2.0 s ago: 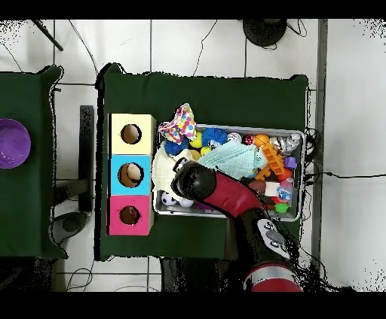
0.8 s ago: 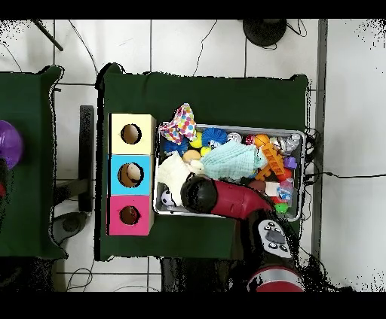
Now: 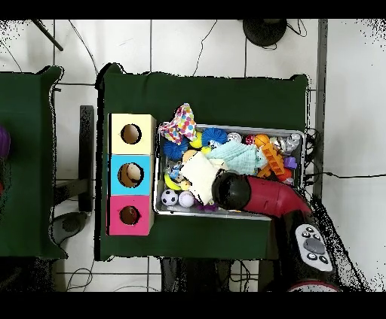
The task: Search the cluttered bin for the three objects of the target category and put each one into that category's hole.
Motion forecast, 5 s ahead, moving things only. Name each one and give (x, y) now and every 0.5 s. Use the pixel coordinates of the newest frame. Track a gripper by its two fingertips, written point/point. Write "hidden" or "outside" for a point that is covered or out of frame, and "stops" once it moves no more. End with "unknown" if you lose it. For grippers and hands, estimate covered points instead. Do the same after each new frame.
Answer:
cream cloth: (204, 178) (220, 181) (238, 185) (236, 184) (235, 184) hidden hidden (236, 184) stops
purple bowl: (0, 143) (0, 143) (5, 143) (5, 143) (5, 143) (12, 145) (14, 145) (14, 145) (11, 145) (9, 144) (7, 141)
gripper: (233, 177)/(233, 177) (250, 172)/(250, 172) (265, 181)/(267, 182) (259, 177)/(269, 182) (239, 169)/(250, 174) (216, 163)/(227, 167) (194, 164)/(205, 167) (182, 168)/(193, 171) (181, 170)/(192, 173) (183, 173)/(193, 176) (188, 173)/(198, 177)

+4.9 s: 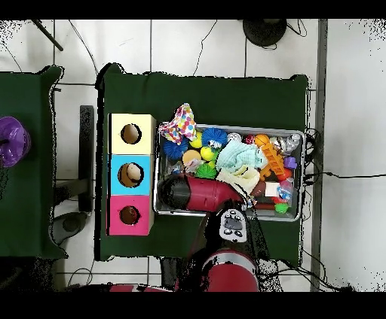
cream cloth: (236, 184) (237, 184) (238, 184) (241, 186) (244, 188) stops
polka-dot cloth: (195, 175) hidden hidden (211, 181) (214, 181) (216, 181) (215, 178) (208, 173) (206, 171) (205, 170) (202, 168)
green spiky ball: (207, 175) (209, 175) (210, 176) hidden hidden hidden hidden hidden hidden hidden (216, 178)
purple bowl: (7, 141) (9, 139) (15, 138) (18, 136) (12, 137) (2, 142) hidden hidden hidden hidden hidden
gripper: (187, 177)/(197, 181) (195, 169)/(199, 170) (204, 171)/(204, 171) (216, 172)/(216, 172) (227, 177)/(227, 177) (230, 176)/(231, 177) (226, 171)/(236, 176) (222, 170)/(233, 175) (217, 169)/(229, 174) (207, 173)/(218, 178) (194, 175)/(205, 180)

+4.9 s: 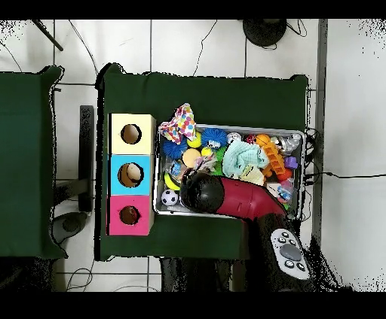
polka-dot cloth: (203, 169) (200, 167) (200, 167) (203, 168) (206, 167) (208, 167) (217, 166) (235, 162) (247, 159) (251, 160) (252, 158)
green spiky ball: (216, 178) (216, 178) (216, 178) (216, 178) (217, 178) (218, 178) hidden hidden (222, 185) stops
gripper: (197, 175)/(208, 180) (187, 177)/(198, 181) (181, 179)/(191, 183) (194, 178)/(203, 182) (207, 177)/(207, 177) (211, 174)/(211, 174) (218, 178)/(218, 178) (225, 178)/(225, 178) (237, 174)/(237, 174) (248, 177)/(258, 184) (250, 172)/(260, 179)

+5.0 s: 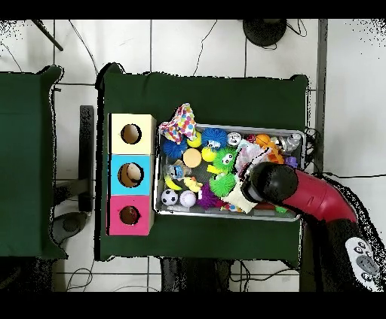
polka-dot cloth: (252, 158) (238, 156) (229, 155) hidden hidden (200, 166) (199, 167) (200, 167) (201, 166) (206, 164) (206, 164)
gripper: (250, 172)/(260, 178) (236, 159)/(247, 166) (215, 154)/(227, 160) (199, 156)/(210, 161) (198, 152)/(209, 158) (197, 159)/(208, 163) (195, 166)/(205, 171) (195, 168)/(205, 173) (195, 168)/(206, 172) (192, 174)/(203, 178) (190, 175)/(201, 179)

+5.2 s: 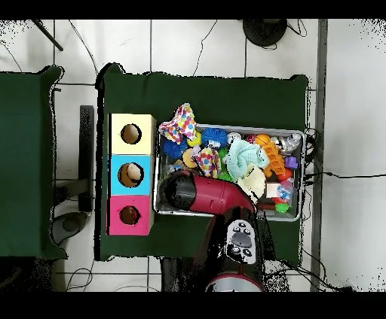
polka-dot cloth: (206, 164) (206, 164) (201, 166) (198, 166) stops
gripper: (191, 174)/(202, 179) (195, 174)/(206, 178) (195, 176)/(206, 180) (194, 176)/(204, 180) (191, 176)/(201, 180) (194, 178)/(194, 178) (198, 184)/(198, 184) (199, 185)/(199, 185) (201, 177)/(201, 178) (188, 173)/(189, 173) (167, 172)/(168, 172)

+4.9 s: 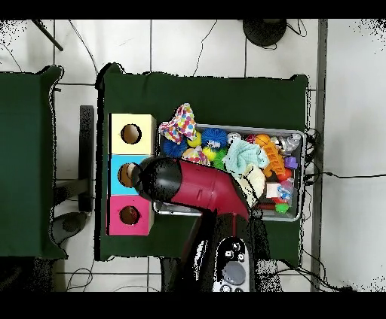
gripper: (173, 170)/(173, 171) (156, 182)/(156, 183) (151, 192)/(151, 192) (147, 201)/(147, 201) (138, 208)/(138, 208) (130, 209)/(131, 209) (124, 210)/(135, 214) (121, 209)/(133, 214) (120, 210)/(132, 214) (122, 208)/(134, 213) (125, 222)/(126, 222)

